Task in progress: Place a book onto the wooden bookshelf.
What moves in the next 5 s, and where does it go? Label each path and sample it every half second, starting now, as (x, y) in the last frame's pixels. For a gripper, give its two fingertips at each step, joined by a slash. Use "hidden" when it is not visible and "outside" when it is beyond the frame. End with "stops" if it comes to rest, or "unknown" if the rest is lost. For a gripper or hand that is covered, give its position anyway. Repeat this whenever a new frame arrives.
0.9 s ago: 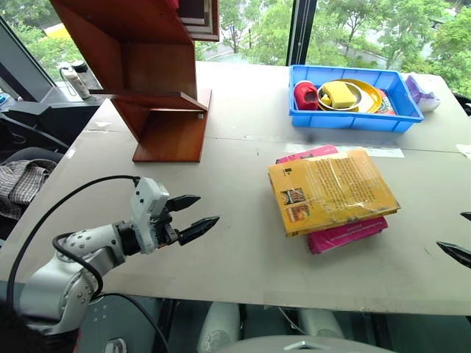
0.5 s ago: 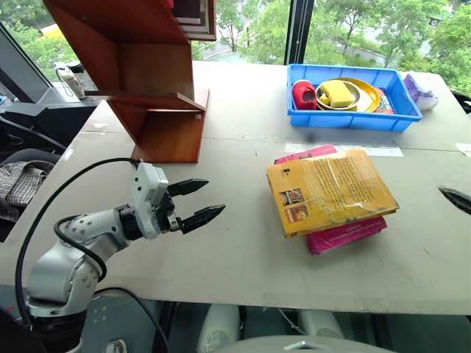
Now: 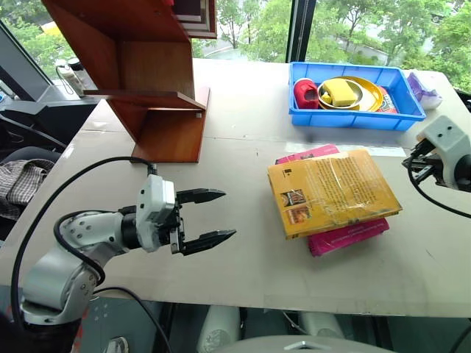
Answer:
yellow book: (331, 191) (324, 192) (318, 192) (300, 193) (257, 193) (252, 193) (255, 192) (256, 184) (255, 165) (252, 99) (224, 25)
pink book: (328, 197) (328, 197) (328, 197) (313, 197) (274, 198) (270, 199) stops
left gripper: (226, 193)/(237, 231) (235, 210)/(247, 249) (239, 206)/(250, 245) (230, 206)/(243, 239) (207, 211)/(224, 232) (203, 212)/(215, 218) (220, 209)/(221, 201) (228, 196)/(227, 185) (227, 169)/(230, 168) (221, 100)/(228, 109) (190, 9)/(195, 27)
right gripper: (403, 163)/(406, 184) (380, 194)/(384, 208) (370, 190)/(375, 204) (346, 189)/(349, 203) (304, 192)/(305, 206) (312, 184)/(312, 208) (333, 170)/(331, 212) (347, 159)/(342, 205) (361, 149)/(354, 192) (403, 124)/(390, 159) (409, 115)/(394, 149)

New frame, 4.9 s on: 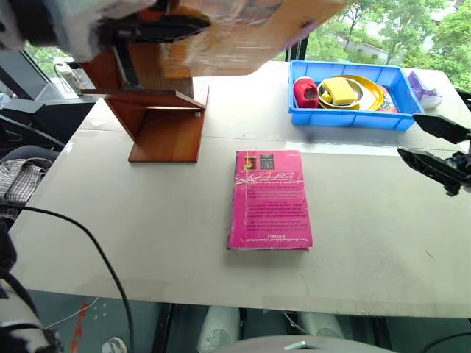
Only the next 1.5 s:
yellow book: (244, 22) (144, 35) (135, 59) (135, 79)
left gripper: (205, 7)/(211, 24) (132, 15)/(132, 40) (129, 11)/(146, 50) (153, 33)/(181, 78)
right gripper: (412, 115)/(397, 149) (398, 113)/(383, 148) (392, 111)/(375, 149) (387, 110)/(369, 149)

